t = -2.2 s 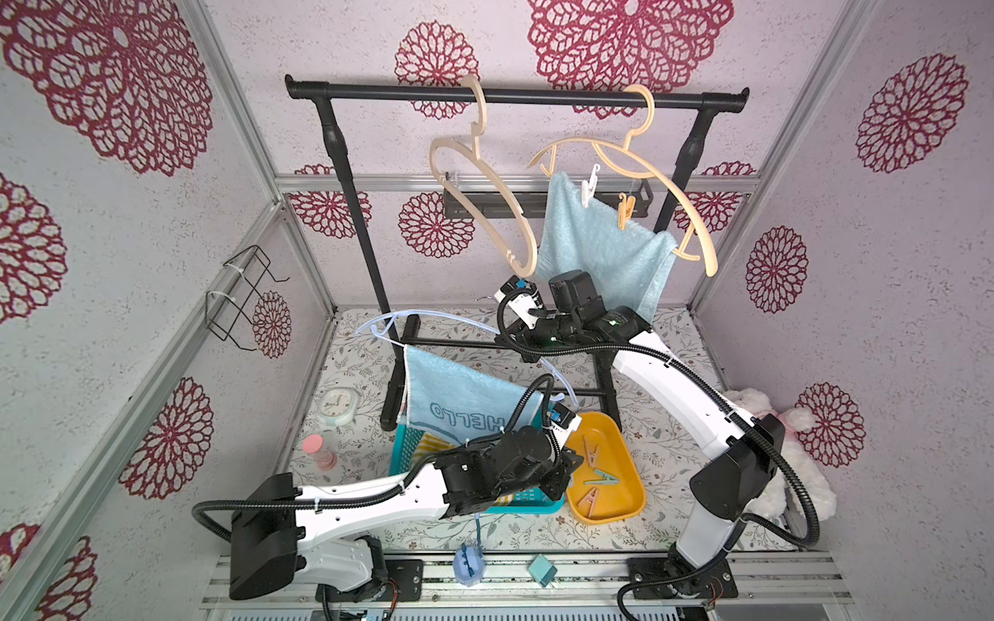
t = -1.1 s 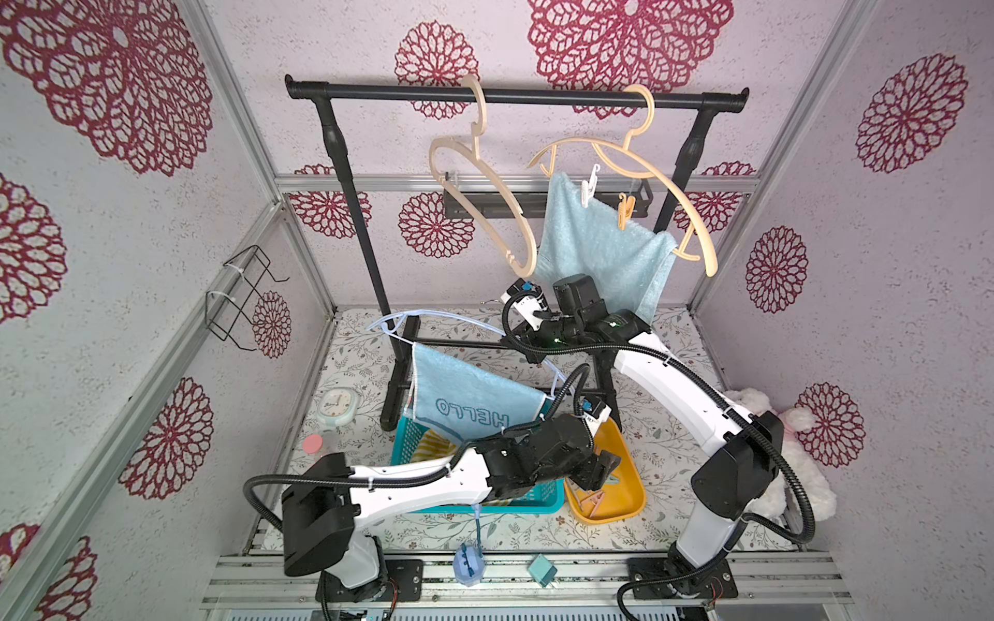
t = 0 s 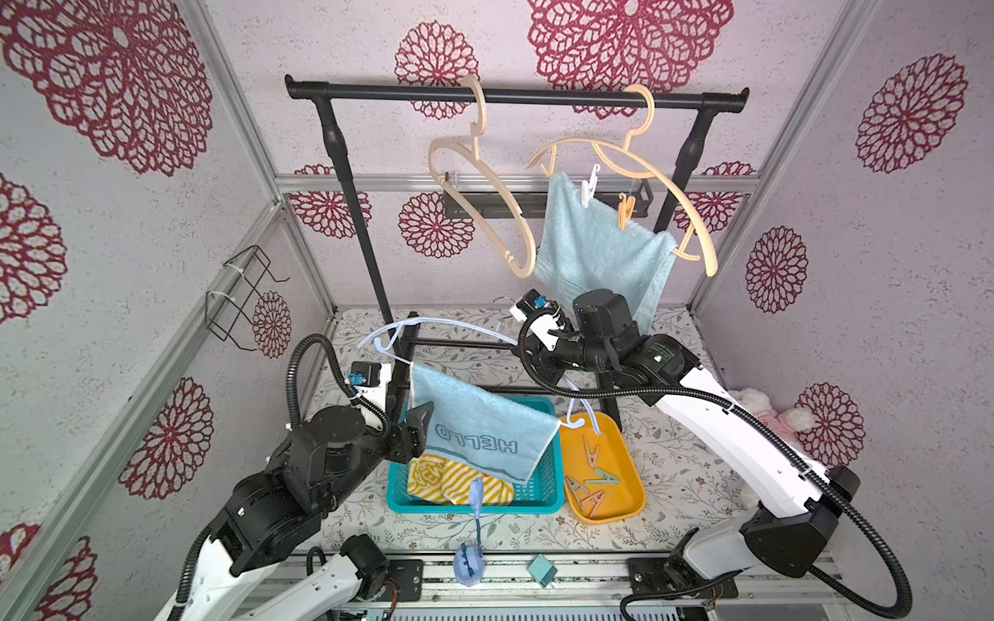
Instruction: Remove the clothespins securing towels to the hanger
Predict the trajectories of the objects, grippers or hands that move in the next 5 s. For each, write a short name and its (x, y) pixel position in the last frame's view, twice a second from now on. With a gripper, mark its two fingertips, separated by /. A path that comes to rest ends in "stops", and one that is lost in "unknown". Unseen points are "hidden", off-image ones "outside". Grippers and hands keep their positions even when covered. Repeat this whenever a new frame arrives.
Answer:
light blue HELLO towel: (481, 425) (488, 419) (490, 415) (476, 404) (431, 393) (415, 375) (428, 385) (442, 394) (468, 414) (490, 428) (501, 440)
light blue hanger: (483, 360) (488, 363) (492, 357) (498, 352) (517, 348) (526, 342) (530, 337) (535, 331) (540, 322) stops
robot's left gripper: (397, 399)/(433, 405) (415, 394)/(450, 402) (449, 390)/(451, 391) (433, 381)/(435, 382) (377, 351)/(379, 351) (357, 313)/(360, 313) (376, 293)/(379, 293) (420, 324)/(422, 324) (475, 371)/(477, 372) (496, 385)/(498, 385) (510, 395)/(511, 396)
robot's right gripper: (514, 350)/(516, 348) (516, 353)/(518, 351) (519, 350)/(521, 348) (527, 342)/(530, 340) (548, 343)/(551, 341) (561, 337)/(564, 335) (564, 336)/(567, 334) (569, 331)/(572, 329) (576, 321)/(579, 319) stops

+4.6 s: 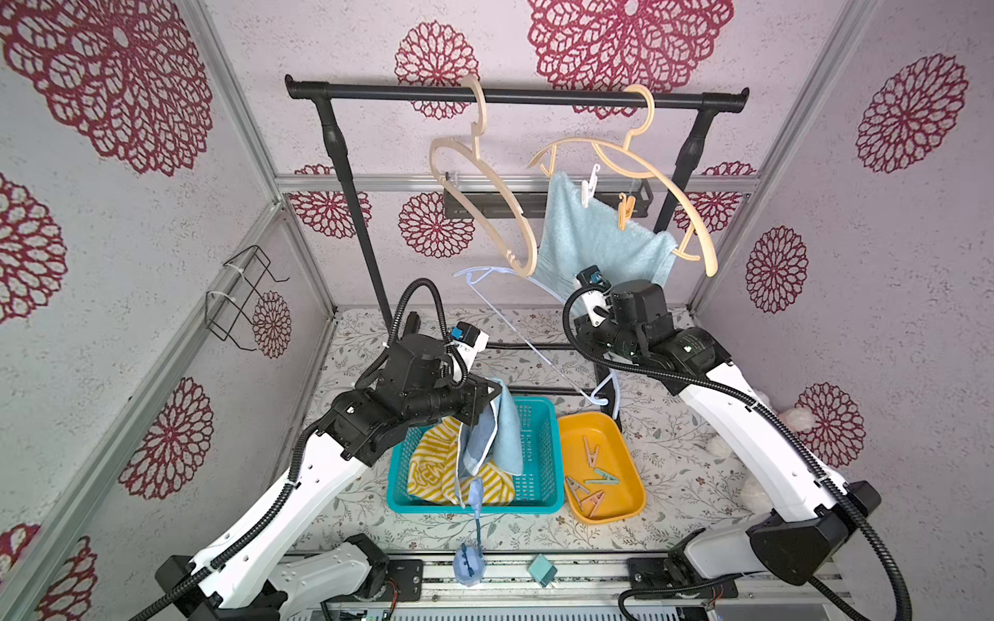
light blue HELLO towel: (494, 430) (503, 442) stops
light blue hanger: (542, 321) (542, 324) (541, 334) (541, 343) (530, 387) (519, 413) (511, 415) (509, 415) (502, 417) stops
robot's left gripper: (499, 388)/(501, 389) (513, 399)/(515, 400) (513, 421)/(528, 428) (493, 393)/(524, 410) (457, 355)/(491, 374) (477, 362)/(497, 377) (491, 367)/(504, 380) (484, 368)/(502, 386) (488, 366)/(501, 377) (492, 383)/(503, 393) (496, 396)/(508, 408)
robot's right gripper: (578, 322)/(581, 320) (579, 324)/(582, 323) (578, 325)/(581, 324) (573, 343)/(576, 342) (542, 385)/(544, 382) (537, 394)/(539, 391) (532, 395)/(533, 391) (530, 399)/(531, 396) (527, 398)/(528, 394) stops

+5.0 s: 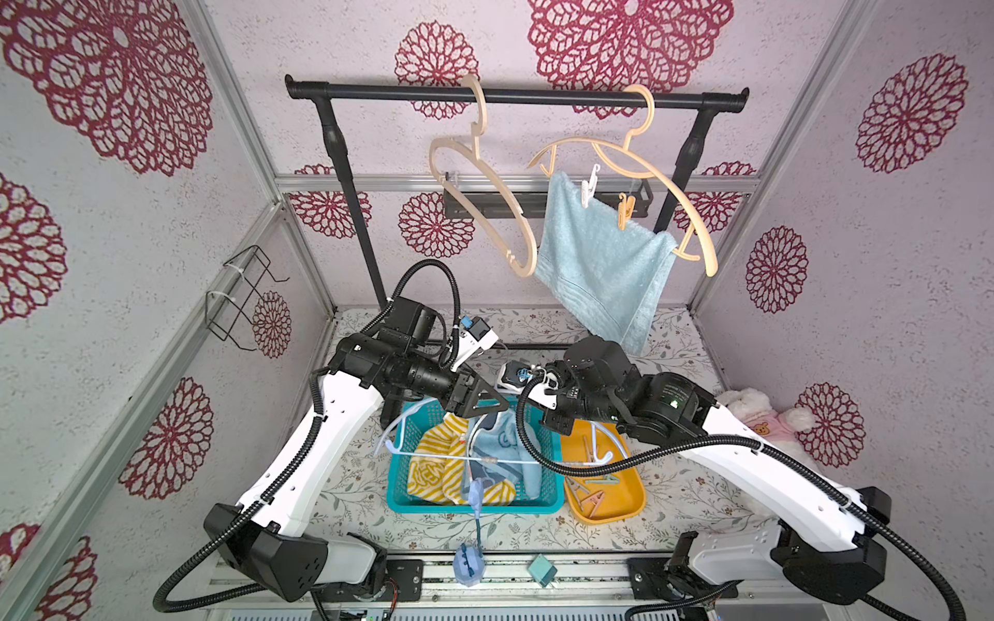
light blue hanger: (499, 424) (501, 423) (497, 415) (489, 408) (486, 406) (486, 399) (490, 385) (492, 376) (512, 359) (536, 340) (555, 303)
robot's left gripper: (496, 396)/(508, 408) (498, 397)/(511, 408) (485, 385)/(500, 401) (483, 379)/(498, 396) (480, 374)/(496, 392) (479, 371)/(495, 389) (463, 352)/(495, 379) (434, 342)/(475, 365) (403, 335)/(450, 354) stops
robot's right gripper: (521, 395)/(522, 391) (514, 387)/(527, 359) (569, 372)/(588, 347) (563, 401)/(575, 382) (561, 409)/(568, 396) (563, 406)/(565, 399) (566, 396)/(568, 393) (570, 389)/(571, 386) (587, 376)/(590, 373) (608, 375)/(612, 373) (609, 336)/(614, 333)

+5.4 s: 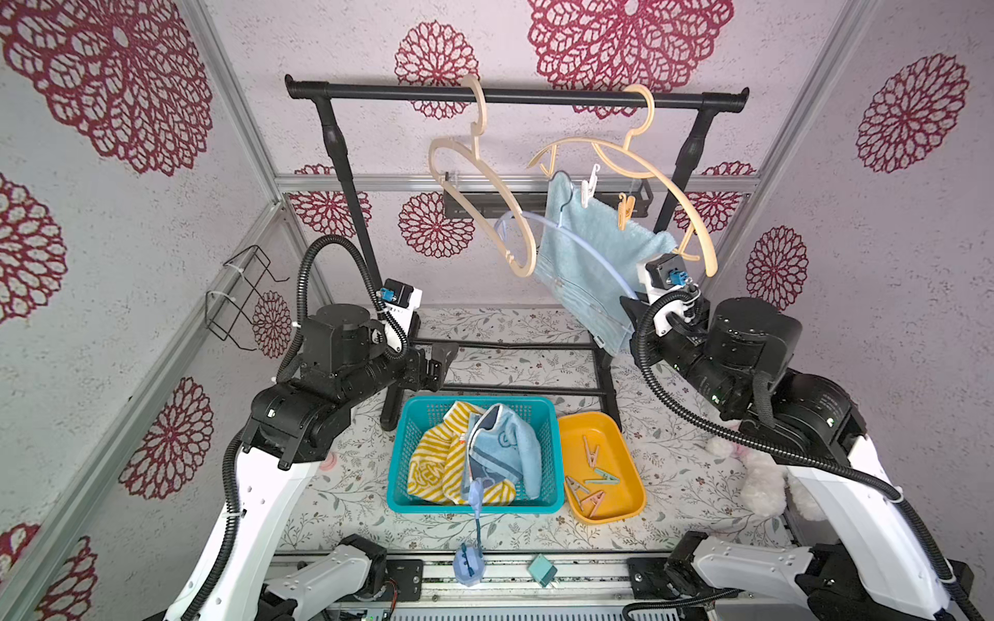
light blue hanger: (565, 253) (556, 189) (554, 165) (554, 161) (549, 177) (549, 179) (549, 180) stops
robot's left gripper: (410, 330)/(456, 347) (416, 320)/(461, 338) (418, 319)/(463, 337) (418, 319)/(463, 337) (418, 319)/(463, 337) (420, 319)/(464, 338) (415, 319)/(461, 337) (419, 318)/(464, 335) (427, 318)/(470, 336) (433, 324)/(475, 341) (434, 324)/(476, 340)
robot's right gripper: (622, 300)/(628, 297) (607, 242)/(614, 239) (600, 218)/(606, 215) (597, 214)/(603, 212) (589, 220)/(596, 217) (593, 242)/(627, 226) (635, 266)/(672, 253) (645, 225)/(682, 213) (677, 232)/(714, 223) (695, 238)/(728, 234) (673, 244)/(693, 240)

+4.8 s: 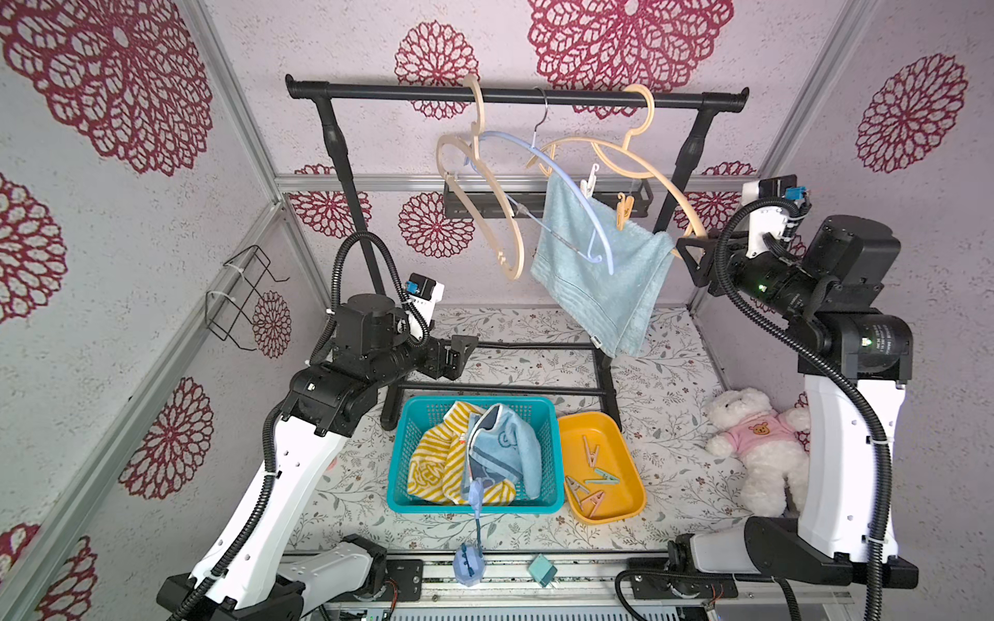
light blue hanger: (544, 183) (542, 185) (541, 187) (542, 188) (538, 189) (532, 192) (530, 193) (521, 190) (509, 189) (520, 187) (536, 184)
pale orange hanger: (626, 180) (627, 181) (626, 180) (623, 177) (625, 173) (630, 163) (638, 165) (627, 212) (609, 265) (619, 281) (634, 262)
plain light blue towel: (601, 265) (604, 265) (604, 265) (602, 264) (605, 263) (609, 257) (614, 263) (608, 302) (585, 345) (592, 357) (612, 340)
white clothespin: (589, 186) (593, 185) (593, 185) (591, 184) (593, 182) (598, 173) (602, 175) (587, 219) (566, 266) (575, 279) (596, 258)
orange clothespin: (623, 211) (623, 211) (622, 211) (621, 210) (623, 207) (630, 200) (637, 207) (627, 251) (608, 301) (616, 317) (633, 298)
beige hanger: (480, 188) (480, 188) (481, 188) (481, 188) (481, 188) (480, 191) (476, 191) (473, 190) (467, 192) (460, 191) (456, 190)
robot's left gripper: (434, 324)/(476, 340) (434, 326)/(476, 342) (434, 327)/(476, 343) (435, 330)/(476, 346) (435, 330)/(476, 346) (434, 334)/(475, 349) (434, 334)/(475, 349) (431, 335)/(473, 355) (434, 355)/(470, 381) (440, 371)/(474, 398) (446, 375)/(479, 402)
robot's right gripper: (681, 242)/(709, 237) (671, 240)/(691, 235) (667, 233)/(688, 228) (666, 228)/(675, 225) (668, 223)/(677, 220) (683, 214)/(693, 212) (691, 221)/(701, 217) (691, 273)/(701, 268) (662, 331)/(669, 325) (671, 352)/(679, 346) (688, 315)/(697, 311)

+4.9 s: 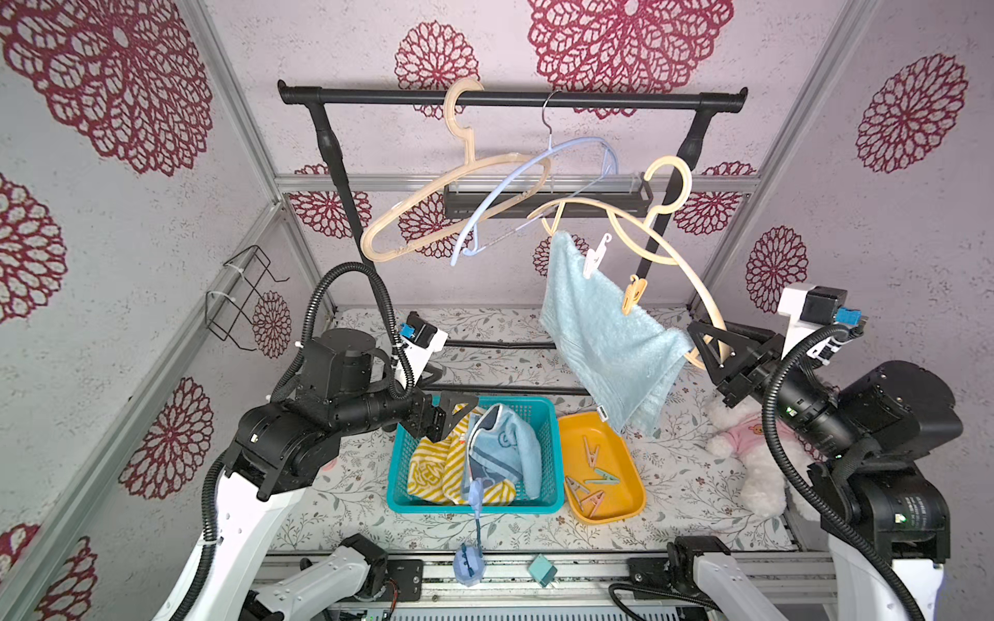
light blue hanger: (536, 183) (540, 188) (544, 193) (552, 191) stops
pale orange hanger: (632, 259) (643, 279) (655, 299) (623, 329) (580, 353) (562, 338) (530, 332) (496, 344) (478, 341) stops
plain light blue towel: (612, 337) (614, 360) (616, 383) (601, 411) (582, 432) (570, 423) (542, 412) (515, 420) (499, 418) stops
white clothespin: (595, 256) (605, 273) (615, 291) (585, 327) (543, 359) (523, 348) (494, 349) (461, 371) (442, 375) (438, 377) (442, 385)
orange clothespin: (632, 295) (642, 314) (652, 334) (627, 364) (591, 387) (574, 374) (546, 367) (514, 378) (497, 376) stops
beige hanger: (457, 189) (455, 191) (454, 192) (459, 191) (468, 190) (471, 191) stops
robot's left gripper: (443, 375)/(477, 402) (450, 367)/(484, 394) (452, 364)/(486, 389) (456, 354)/(491, 380) (468, 335)/(501, 369) (501, 313)/(526, 355) (503, 301)/(527, 347) (460, 303)/(491, 347) (457, 312)/(482, 350) (458, 324)/(474, 349) (461, 334)/(476, 356)
robot's right gripper: (687, 321)/(696, 317) (695, 320)/(704, 315) (715, 364)/(725, 357) (685, 388)/(694, 383) (653, 402)/(658, 394) (644, 376)/(646, 367) (606, 364)/(608, 356) (572, 370)/(572, 361) (562, 361)/(562, 351) (555, 353)/(555, 343) (554, 361)/(557, 340)

